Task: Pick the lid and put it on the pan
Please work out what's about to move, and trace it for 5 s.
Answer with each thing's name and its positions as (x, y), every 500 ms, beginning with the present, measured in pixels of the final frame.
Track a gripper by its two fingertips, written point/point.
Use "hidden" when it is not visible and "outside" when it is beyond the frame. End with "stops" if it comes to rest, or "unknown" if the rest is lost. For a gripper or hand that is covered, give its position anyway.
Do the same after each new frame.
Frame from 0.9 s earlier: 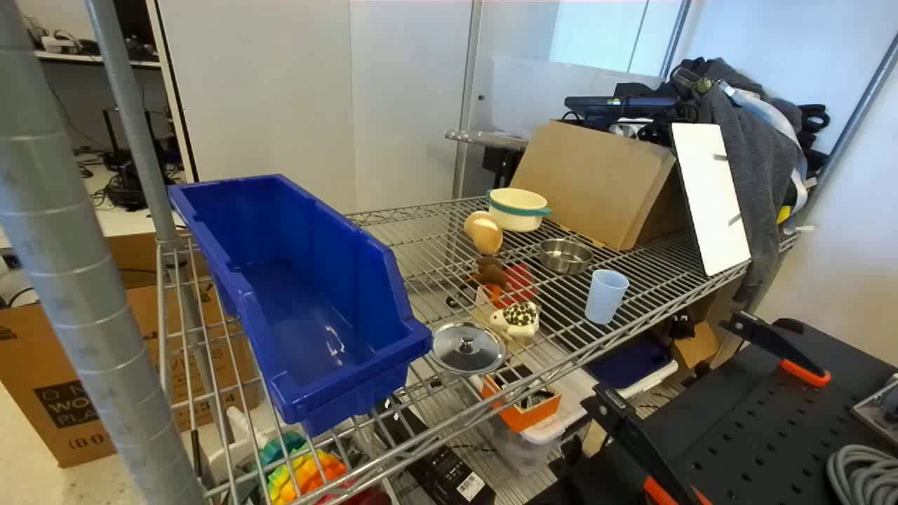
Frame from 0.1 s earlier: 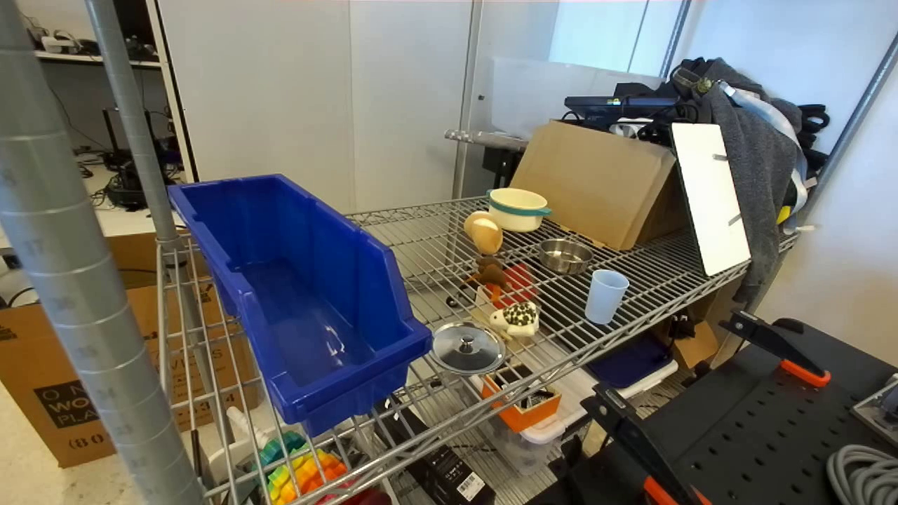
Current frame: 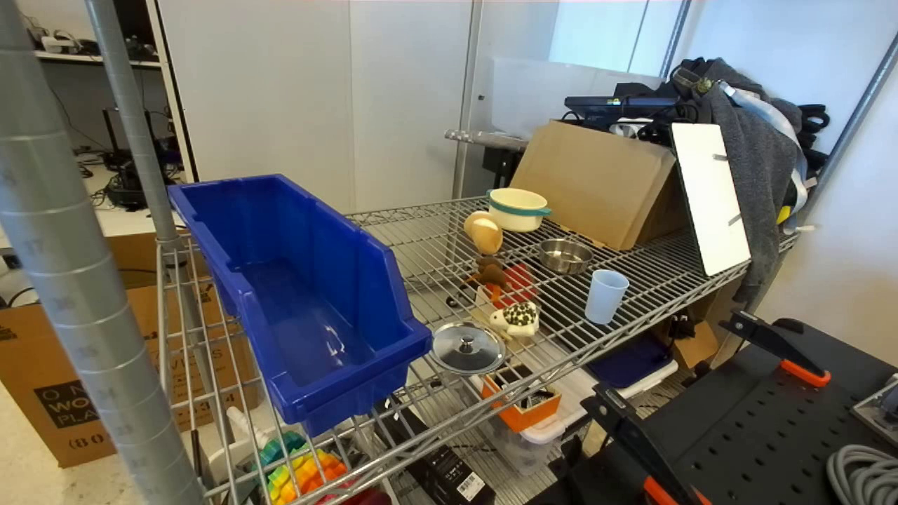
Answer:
round metal lid with black knob: (466, 348) (466, 348) (466, 348) (466, 348) (466, 348) (466, 348) (468, 347) (463, 329) (452, 291) (457, 243) (504, 215)
gripper: outside (649, 35)/(575, 13) (563, 178)/(492, 174) (547, 254)/(480, 257) (536, 281)/(468, 288) (525, 313)/(459, 322) (504, 329)/(446, 338) (480, 334)/(457, 337) (465, 326)/(450, 328) (459, 233)/(445, 231) (512, 209)/(499, 207)

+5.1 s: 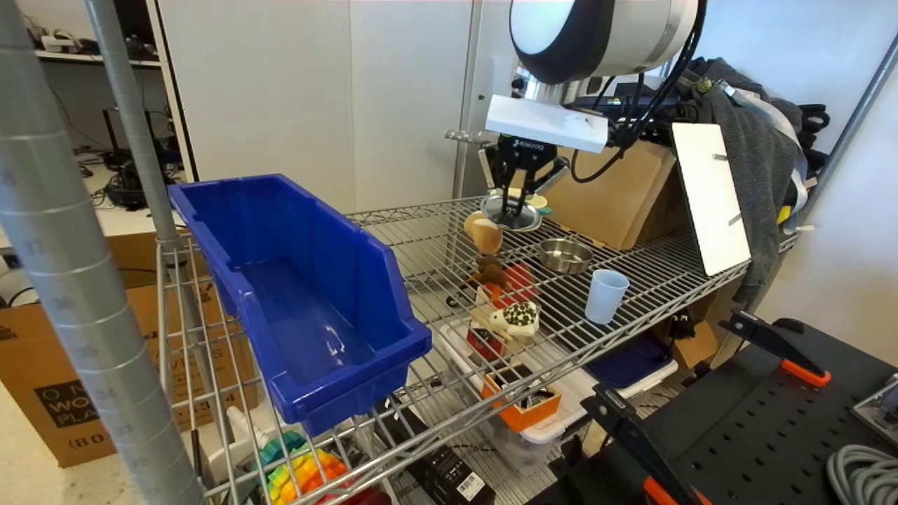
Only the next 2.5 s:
round metal lid with black knob: (511, 213) (542, 224) (557, 238) (562, 249) stops
gripper: (518, 209)/(506, 207) (550, 221)/(539, 218) (563, 235)/(552, 232) (569, 246)/(558, 244) (575, 248)/(554, 243) (575, 231)/(526, 224)

